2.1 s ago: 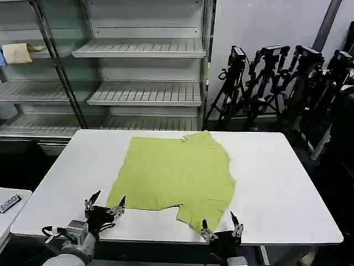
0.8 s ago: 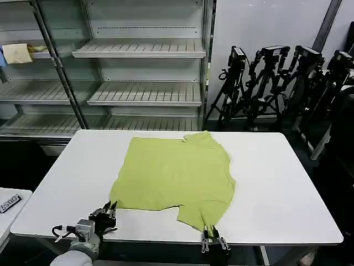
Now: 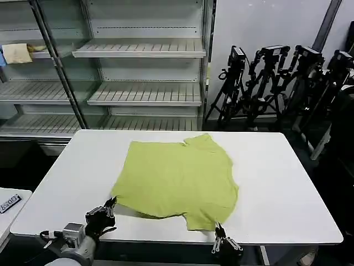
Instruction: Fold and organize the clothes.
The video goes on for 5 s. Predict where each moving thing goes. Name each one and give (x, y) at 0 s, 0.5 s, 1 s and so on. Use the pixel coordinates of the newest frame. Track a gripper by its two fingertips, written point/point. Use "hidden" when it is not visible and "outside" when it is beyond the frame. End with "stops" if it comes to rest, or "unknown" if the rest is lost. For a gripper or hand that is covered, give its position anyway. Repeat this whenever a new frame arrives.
lime green T-shirt: (180, 181) (181, 181) (181, 177) (180, 174) (180, 173) (180, 173) (180, 173) (180, 173) (180, 174) (180, 178) (180, 189)
robot's left gripper: (114, 196)/(114, 196) (113, 190)/(113, 190) (114, 184)/(115, 184) (118, 183)/(118, 183) (123, 179)/(123, 179) (113, 178)/(132, 180) (112, 186)/(131, 188) (124, 190)/(124, 190) (125, 192)/(125, 192) (124, 194)/(125, 194) (120, 201)/(120, 201)
robot's right gripper: (220, 219)/(220, 219) (227, 205)/(227, 205) (226, 192)/(226, 192) (222, 181)/(222, 181) (221, 173)/(221, 173) (212, 178)/(231, 174) (224, 188)/(244, 185) (238, 195)/(238, 195) (236, 197)/(236, 197) (238, 200)/(238, 200) (240, 215)/(240, 215)

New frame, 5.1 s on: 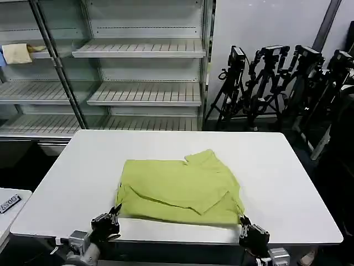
lime green T-shirt: (180, 191) (180, 196) (180, 197) (180, 197) (180, 197) (180, 197) (180, 197) (179, 197) (179, 196) (179, 196) (179, 200)
robot's left gripper: (119, 203)/(119, 203) (105, 207)/(127, 210) (103, 191)/(124, 194) (112, 171)/(130, 173) (118, 160)/(135, 162) (127, 161)/(128, 161) (128, 165)/(129, 165) (127, 164)/(128, 164) (127, 160)/(128, 160) (126, 161)/(127, 161) (122, 164)/(123, 164)
robot's right gripper: (240, 218)/(240, 218) (235, 213)/(258, 209) (236, 185)/(258, 182) (221, 158)/(239, 157) (209, 148)/(225, 147) (212, 154)/(212, 154) (212, 159)/(212, 159) (211, 155)/(211, 155) (215, 148)/(215, 148) (221, 151)/(221, 151) (226, 165)/(226, 165)

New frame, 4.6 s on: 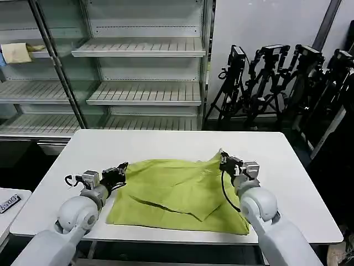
lime green T-shirt: (179, 196) (179, 201) (179, 204) (179, 206) (179, 207) (180, 207) (180, 207) (179, 207) (150, 203) (141, 200) (154, 200)
robot's left gripper: (126, 161)/(127, 162) (121, 166)/(122, 166) (124, 181)/(125, 181) (115, 185)/(132, 190) (114, 183)/(133, 187) (121, 194)/(137, 195) (128, 198)/(129, 198) (126, 196)/(127, 196) (94, 189)/(94, 189) (89, 173)/(89, 173) (133, 171)/(133, 171)
robot's right gripper: (222, 154)/(222, 154) (228, 167)/(228, 167) (231, 185)/(231, 185) (219, 201)/(238, 199) (222, 204)/(243, 202) (224, 207)/(245, 206) (225, 208)/(246, 206) (226, 206)/(247, 205) (223, 204)/(244, 202) (225, 198)/(246, 196) (228, 193)/(249, 191)

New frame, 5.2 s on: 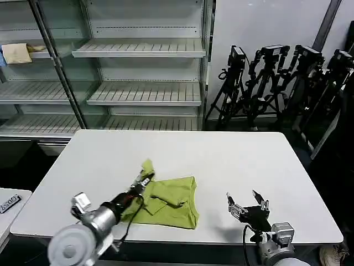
lime green T-shirt: (160, 201) (164, 202) (168, 202) (169, 202) (169, 202) (169, 202) (174, 202) (175, 202) (144, 193) (79, 172) (103, 186)
robot's left gripper: (150, 173)/(150, 173) (175, 185)/(187, 178) (178, 187)/(192, 182) (150, 185)/(164, 180) (134, 187)/(148, 183) (145, 194)/(156, 190) (150, 190)/(151, 189) (151, 186)/(152, 185) (127, 176)/(127, 176) (68, 142)/(69, 142) (122, 178)/(123, 178)
robot's right gripper: (229, 193)/(250, 190) (230, 191)/(251, 189) (230, 191)/(251, 188) (228, 190)/(249, 188) (230, 191)/(251, 189) (231, 191)/(253, 188) (232, 191)/(253, 189) (233, 191)/(256, 188) (232, 189)/(254, 187) (229, 185)/(251, 183) (234, 186)/(255, 185)

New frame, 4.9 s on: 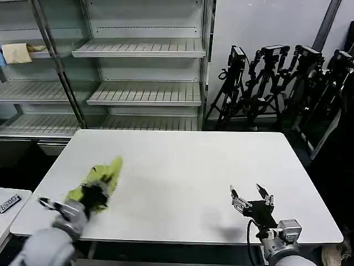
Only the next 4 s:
lime green T-shirt: (97, 186) (128, 188) (160, 186) (170, 188) stops
robot's left gripper: (110, 171)/(111, 172) (155, 183)/(156, 184) (182, 172)/(197, 179) (192, 165)/(210, 171) (141, 156)/(160, 160) (99, 159)/(119, 161) (85, 159)/(106, 160) (83, 161)/(104, 164) (82, 163)/(104, 166)
robot's right gripper: (233, 186)/(254, 184) (237, 189)/(259, 188) (241, 191)/(264, 190) (242, 190)/(265, 189) (231, 188)/(252, 187) (228, 180)/(248, 180) (236, 173)/(258, 172) (241, 172)/(263, 171) (244, 171)/(267, 169)

